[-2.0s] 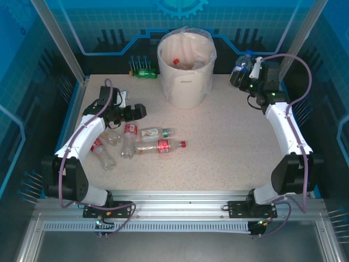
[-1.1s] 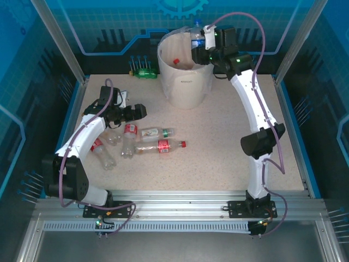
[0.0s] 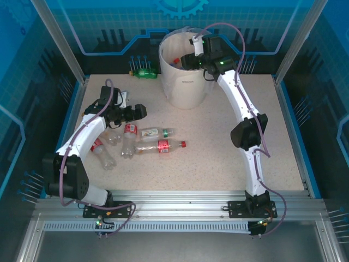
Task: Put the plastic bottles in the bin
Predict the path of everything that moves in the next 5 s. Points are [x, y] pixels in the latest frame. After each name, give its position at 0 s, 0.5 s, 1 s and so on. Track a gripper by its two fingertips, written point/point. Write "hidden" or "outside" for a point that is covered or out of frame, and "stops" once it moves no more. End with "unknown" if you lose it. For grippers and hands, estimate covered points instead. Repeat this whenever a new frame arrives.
robot's left gripper: [128, 118]/[144, 113] [128, 118]/[144, 113] [130, 119]/[146, 113] [134, 99]/[145, 86] [134, 87]/[141, 72] [135, 79]/[144, 67] [135, 77]/[142, 71] [141, 61]/[143, 59] [140, 69]/[143, 67] [139, 71]/[141, 69] [137, 88]/[140, 85]
robot's right gripper: [184, 60]/[196, 56] [181, 62]/[196, 56] [186, 47]/[204, 39] [202, 75]/[219, 67] [225, 100]/[243, 97] [230, 104]/[247, 103] [232, 106]/[249, 106] [232, 106]/[249, 107] [233, 108]/[250, 108] stops

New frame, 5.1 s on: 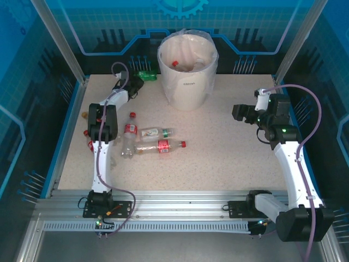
green plastic bottle: [143, 76] [142, 84] [141, 91] [140, 99] [139, 103] [138, 107] [137, 110] [137, 110] [134, 97] [130, 80] [126, 64]
robot's left gripper: [137, 85]/[140, 82] [140, 63]/[142, 59] [140, 77]/[144, 72] [118, 98]/[129, 86] [128, 95]/[145, 91] [126, 93]/[144, 96] [116, 111]/[131, 102] [126, 116]/[133, 100] [132, 114]/[134, 103] [131, 108]/[133, 98] [118, 69]/[120, 59]
robot's right gripper: [236, 108]/[253, 109] [237, 110]/[254, 111] [239, 110]/[257, 111] [239, 111]/[258, 112] [240, 113]/[259, 113] [240, 113]/[258, 113] stops

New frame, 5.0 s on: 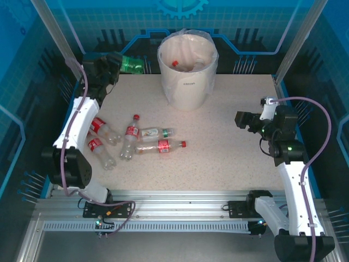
green plastic bottle: [126, 64] [159, 44] [178, 47] [184, 59] [184, 63] [187, 65] stops
red-capped cola bottle: [100, 151] [100, 151] [100, 151] [100, 151] [100, 151] [100, 151] [100, 151] [100, 151] [98, 150] [94, 149] [91, 148]
robot's left gripper: [118, 68]/[120, 58] [142, 31]/[150, 25] [175, 45]/[184, 43] [175, 52]/[185, 51] [173, 53]/[188, 51] [167, 49]/[184, 48] [99, 91]/[117, 83] [86, 149]/[100, 137] [91, 158]/[102, 145] [94, 158]/[101, 147] [85, 151]/[91, 141]
robot's right gripper: [239, 113]/[256, 115] [238, 116]/[255, 118] [238, 117]/[255, 119] [238, 118]/[255, 120] [238, 118]/[255, 120] [234, 116]/[251, 117] [227, 112]/[243, 112] stops

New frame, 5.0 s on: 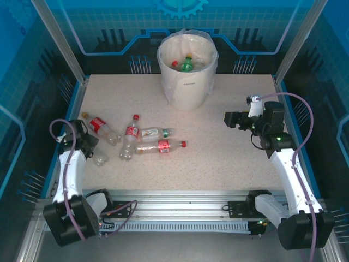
red-capped cola bottle: [91, 148] [89, 87] [126, 38] [176, 32] [190, 45] [195, 54] [199, 62] [196, 62] stops
robot's left gripper: [85, 151]/[91, 142] [80, 99]/[86, 90] [120, 35]/[126, 29] [174, 31]/[181, 29] [186, 50]/[194, 49] [185, 52]/[198, 52] [184, 52]/[199, 52] [168, 45]/[186, 45] [85, 91]/[99, 80] [87, 123]/[99, 110] [94, 131]/[103, 119]
robot's right gripper: [226, 114]/[242, 113] [227, 115]/[242, 114] [228, 121]/[244, 121] [230, 123]/[246, 124] stops

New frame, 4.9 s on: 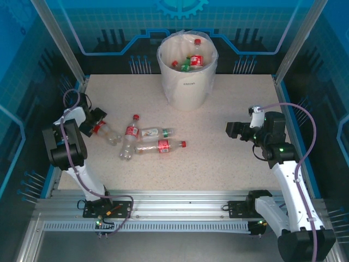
yellow-capped cola bottle: [103, 129] [103, 129] [100, 121] [114, 95] [135, 63] [157, 35] [180, 39] [184, 52] [182, 54] [181, 57] [181, 57]
robot's left gripper: [93, 131]/[103, 118] [95, 130]/[102, 121] [92, 123]/[97, 114] [85, 100]/[89, 90] [108, 63]/[114, 55] [150, 29]/[159, 24] [175, 30]/[186, 29] [179, 47]/[190, 48] [178, 48]/[197, 51] [177, 44]/[196, 47] [148, 35]/[171, 37]

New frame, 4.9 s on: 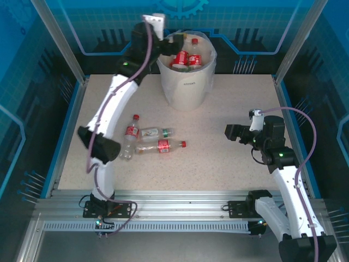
red-capped cola bottle: [130, 139] [130, 139] [130, 139] [130, 139] [128, 139] [126, 135] [121, 102] [128, 60] [154, 40] [173, 41] [174, 46]
robot's left gripper: [156, 33]/[178, 36] [113, 90]/[133, 89] [121, 122]/[137, 120] [122, 132]/[139, 129] [124, 134]/[136, 132] [122, 130]/[133, 129] [116, 97]/[127, 95] [122, 49]/[133, 47] [153, 29]/[164, 29] [166, 28]/[177, 30] [165, 39]/[182, 42]

